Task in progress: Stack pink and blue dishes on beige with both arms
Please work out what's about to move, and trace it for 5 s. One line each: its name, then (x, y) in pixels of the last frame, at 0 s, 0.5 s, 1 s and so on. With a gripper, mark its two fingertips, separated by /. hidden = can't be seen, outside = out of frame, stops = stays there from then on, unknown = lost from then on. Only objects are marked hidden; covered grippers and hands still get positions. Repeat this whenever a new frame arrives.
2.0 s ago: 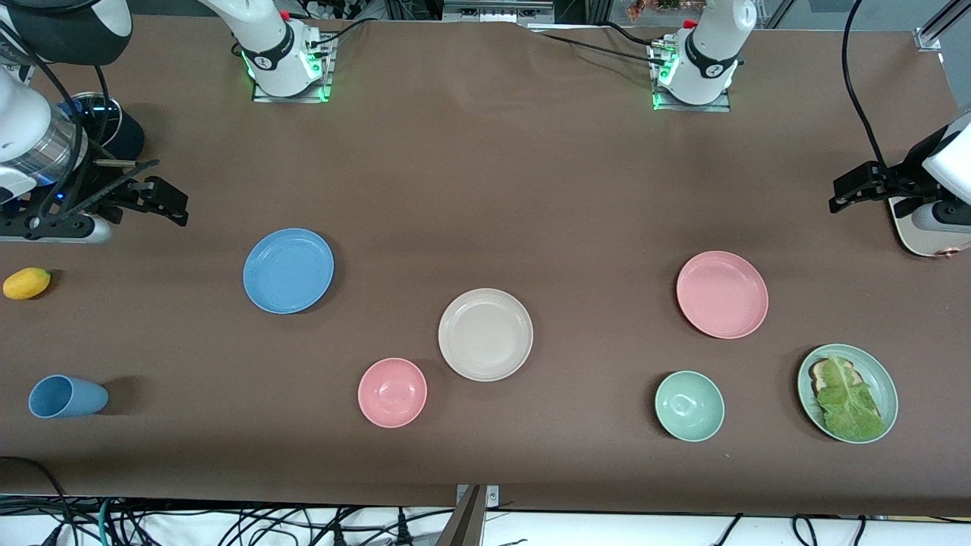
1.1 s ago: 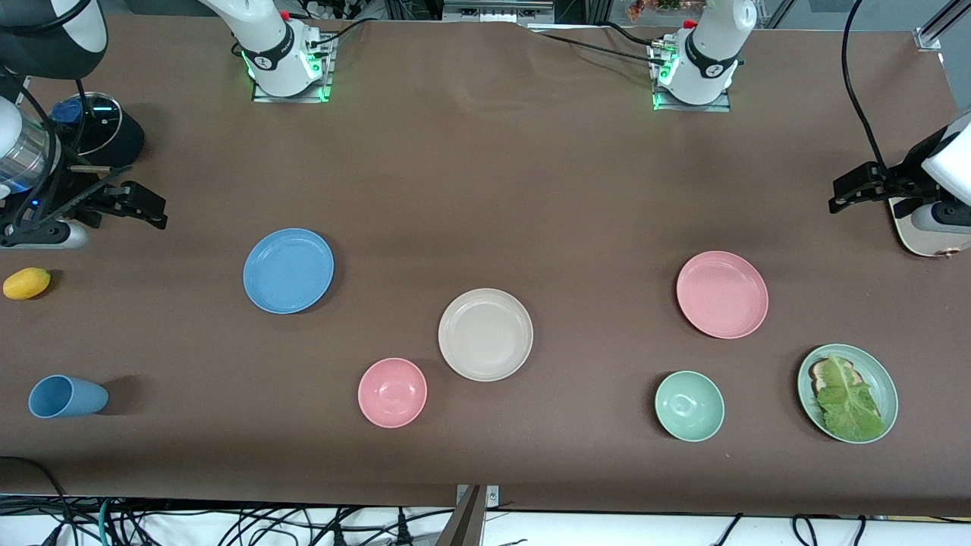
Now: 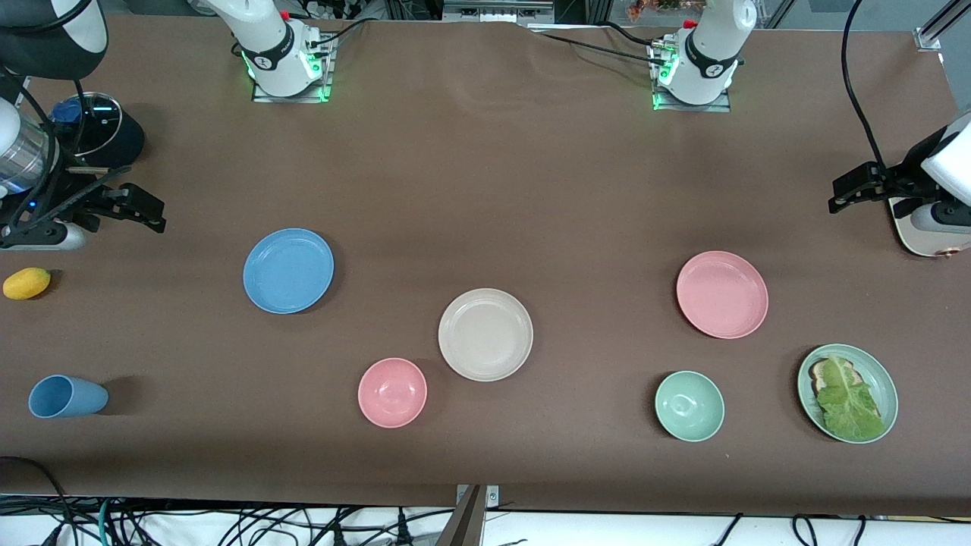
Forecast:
pink plate: (722, 294) (722, 294) (722, 294) (722, 294) (722, 294) (722, 294) (722, 294) (722, 294) (715, 292) (667, 292) (599, 305)
robot's left gripper: (832, 207)/(892, 212) (832, 207)/(892, 212) (832, 207)/(892, 212) (819, 218)/(876, 223) (781, 262)/(829, 266) (766, 294)/(807, 297) (742, 294)/(780, 297) (744, 290)/(767, 292) (754, 294)/(758, 294) (718, 290)/(720, 290) (617, 293)/(619, 293)
robot's right gripper: (100, 227)/(160, 228) (100, 227)/(160, 228) (100, 227)/(160, 228) (100, 227)/(160, 228) (97, 231)/(157, 232) (93, 238)/(154, 239) (98, 243)/(158, 244) (134, 261)/(189, 261) (195, 293)/(244, 291) (216, 290)/(260, 287) (215, 285)/(256, 282)

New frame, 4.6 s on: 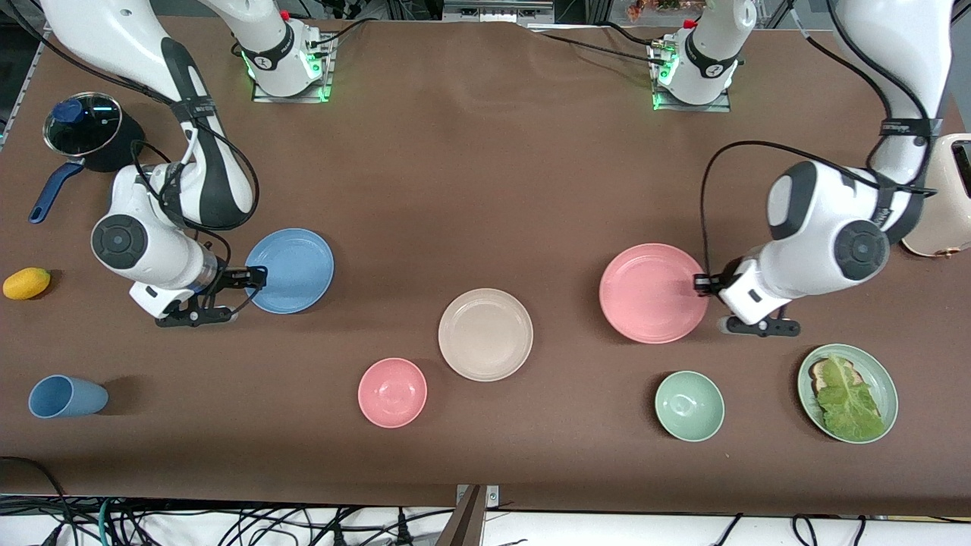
pink plate: (654, 293) (582, 309) (511, 325) (482, 332) stops
blue plate: (288, 270) (288, 270) (288, 270) (288, 274) (287, 281) (297, 290) (362, 308) (427, 327) (485, 342) (491, 339) (484, 343)
robot's left gripper: (701, 291)/(704, 291) (590, 298)/(592, 298) (530, 323)/(532, 323) (529, 328)/(532, 328) (530, 328)/(559, 325) (576, 319)/(616, 310) (645, 332)/(686, 317) (715, 343)/(752, 321) (777, 318)/(818, 303) (834, 262)/(886, 266) (825, 218)/(884, 227)
robot's right gripper: (214, 289)/(257, 286) (219, 283)/(259, 280) (225, 281)/(258, 279) (236, 280)/(260, 279) (247, 281)/(249, 281) (232, 292)/(234, 292) (315, 301)/(317, 300) (423, 316)/(425, 316) (436, 331)/(438, 332) (445, 329)/(447, 329) (436, 334)/(438, 334)

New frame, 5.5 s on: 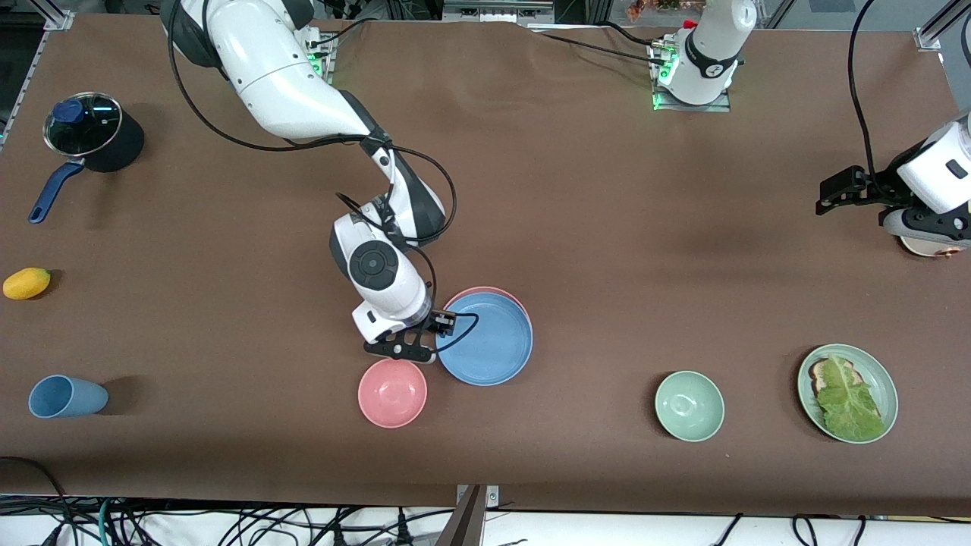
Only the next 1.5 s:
robot's right gripper: (417, 330)/(441, 334) (346, 331)/(390, 339) (251, 313)/(303, 317) (179, 256)/(233, 259)

